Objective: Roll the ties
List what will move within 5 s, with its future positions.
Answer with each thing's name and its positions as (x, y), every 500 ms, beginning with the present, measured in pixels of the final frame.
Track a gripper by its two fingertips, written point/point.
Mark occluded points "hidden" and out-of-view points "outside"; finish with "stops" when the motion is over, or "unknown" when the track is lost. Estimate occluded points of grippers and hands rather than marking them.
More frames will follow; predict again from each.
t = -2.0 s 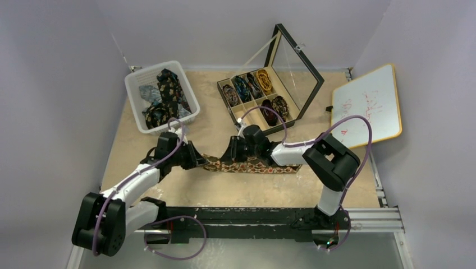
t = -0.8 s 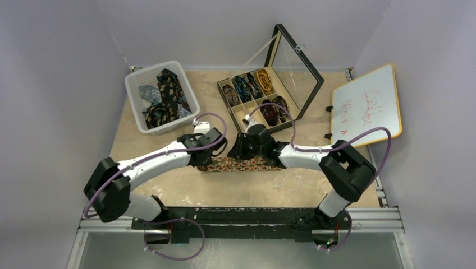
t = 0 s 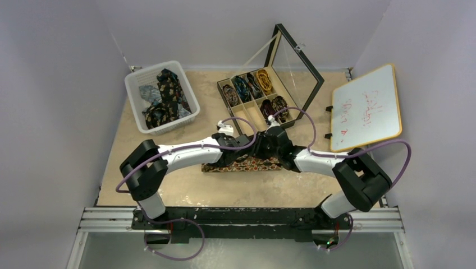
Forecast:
robot's left gripper: (210, 160)/(216, 161) (217, 157)/(231, 158) (196, 154)/(211, 151) (195, 160)/(208, 153) (200, 162)/(211, 156) (206, 162)/(213, 159) (208, 164)/(213, 161) (200, 158)/(211, 154) (187, 164)/(199, 157) (184, 168)/(197, 160) (184, 168)/(197, 160)
robot's right gripper: (245, 151)/(248, 152) (242, 153)/(248, 155) (224, 153)/(231, 154) (224, 159)/(228, 159) (226, 160)/(228, 160) (225, 161)/(228, 162) (225, 164)/(229, 164) (219, 152)/(230, 147) (220, 164)/(224, 145) (219, 171)/(219, 151) (218, 175)/(216, 156)

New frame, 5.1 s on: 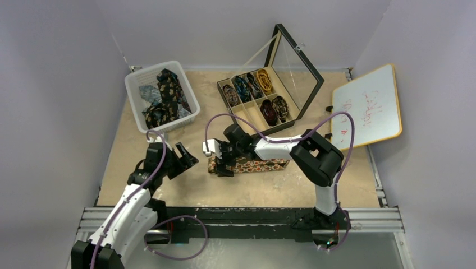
brown patterned tie: (245, 165) (245, 166) (243, 171) (240, 174) stops
robot's left gripper: (184, 168)/(197, 160) (186, 169)/(198, 160) (187, 170)/(199, 161) (188, 170)/(200, 161) (193, 173)/(204, 165) (196, 174)/(206, 167) (198, 175)/(208, 168) (198, 177)/(208, 170) (198, 180)/(208, 173) (201, 179)/(210, 172) (208, 182)/(215, 176)
robot's right gripper: (218, 175)/(217, 156) (217, 173)/(216, 163) (213, 179)/(212, 170) (210, 180)/(209, 159) (231, 157)/(245, 151) (224, 165)/(231, 164) (222, 170)/(227, 170) (221, 166)/(226, 166) (222, 170)/(226, 171) stops

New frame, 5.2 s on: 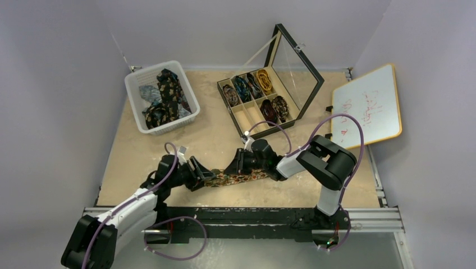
robot's left gripper: (208, 182)/(215, 175) (209, 180)/(215, 172) (210, 177)/(213, 174) (205, 174)/(208, 172) (205, 167)/(209, 166) (203, 170)/(208, 170) (209, 171)/(213, 170) (224, 169)/(236, 171) (230, 165)/(246, 168) (197, 160)/(213, 155) (192, 164)/(207, 157)
robot's right gripper: (224, 172)/(226, 172) (224, 172)/(226, 172) (224, 172)/(227, 172) (223, 169)/(227, 169) (232, 163)/(236, 163) (244, 150)/(250, 150) (251, 153)/(257, 155) (251, 152)/(259, 154) (247, 153)/(258, 154) (223, 164)/(230, 149) (221, 175)/(222, 155)

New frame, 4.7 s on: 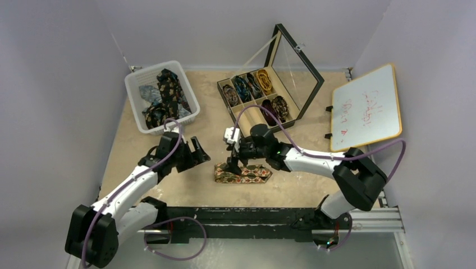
robot's left gripper: (194, 164)/(209, 158) (192, 164)/(206, 157) (193, 168)/(207, 161) (195, 168)/(209, 161) (195, 170)/(208, 162) (193, 171)/(207, 163) (193, 170)/(206, 162) (195, 172)/(208, 165) (199, 173)/(211, 167) (202, 174)/(213, 169) (204, 176)/(214, 171)
robot's right gripper: (222, 169)/(226, 150) (225, 184)/(225, 164) (224, 179)/(224, 157) (227, 184)/(226, 165) (222, 188)/(222, 174) (219, 185)/(219, 168) (223, 158)/(237, 141) (234, 167)/(243, 166) (229, 170)/(234, 169) (229, 171)/(235, 171) (229, 175)/(234, 175)

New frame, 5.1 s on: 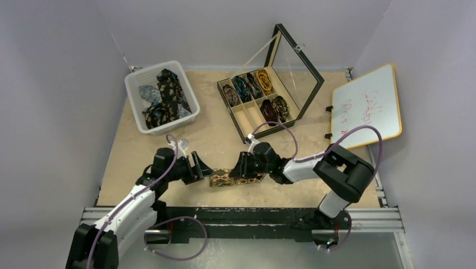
brown patterned tie: (236, 177) (234, 177) (233, 177) (232, 176) (230, 172) (225, 167) (220, 167) (225, 168) (225, 167) (226, 166) (230, 165)
robot's left gripper: (204, 176)/(214, 172) (207, 179)/(215, 173) (211, 178)/(217, 174) (211, 178)/(215, 175) (210, 171)/(213, 170) (204, 163)/(208, 162) (201, 162)/(205, 162) (207, 163)/(211, 163) (210, 161)/(215, 161) (211, 160)/(215, 160) (217, 158)/(222, 159)
robot's right gripper: (229, 175)/(233, 175) (228, 175)/(230, 175) (226, 175)/(228, 176) (226, 175)/(228, 176) (226, 165)/(232, 165) (236, 153)/(243, 153) (240, 152)/(247, 152) (238, 160)/(241, 160) (230, 169)/(231, 169) (241, 155)/(243, 156) (258, 152)/(261, 153)

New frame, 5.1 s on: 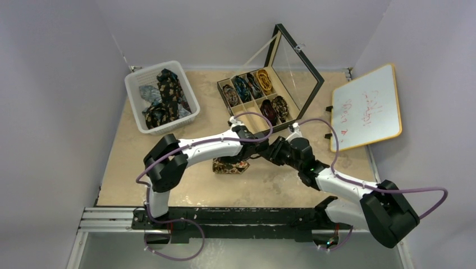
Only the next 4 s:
robot's left gripper: (219, 158)/(223, 159) (227, 157)/(235, 158) (241, 161)/(253, 165) (223, 146)/(237, 147) (214, 155)/(226, 154) (217, 157)/(228, 156) (220, 158)/(230, 157) (221, 159)/(231, 157) (216, 155)/(226, 154)
robot's right gripper: (258, 152)/(261, 153) (264, 147)/(268, 150) (267, 147)/(275, 150) (249, 149)/(259, 151) (241, 152)/(248, 154) (241, 156)/(244, 157) (242, 161)/(245, 163) (241, 160)/(249, 164) (240, 156)/(250, 155)

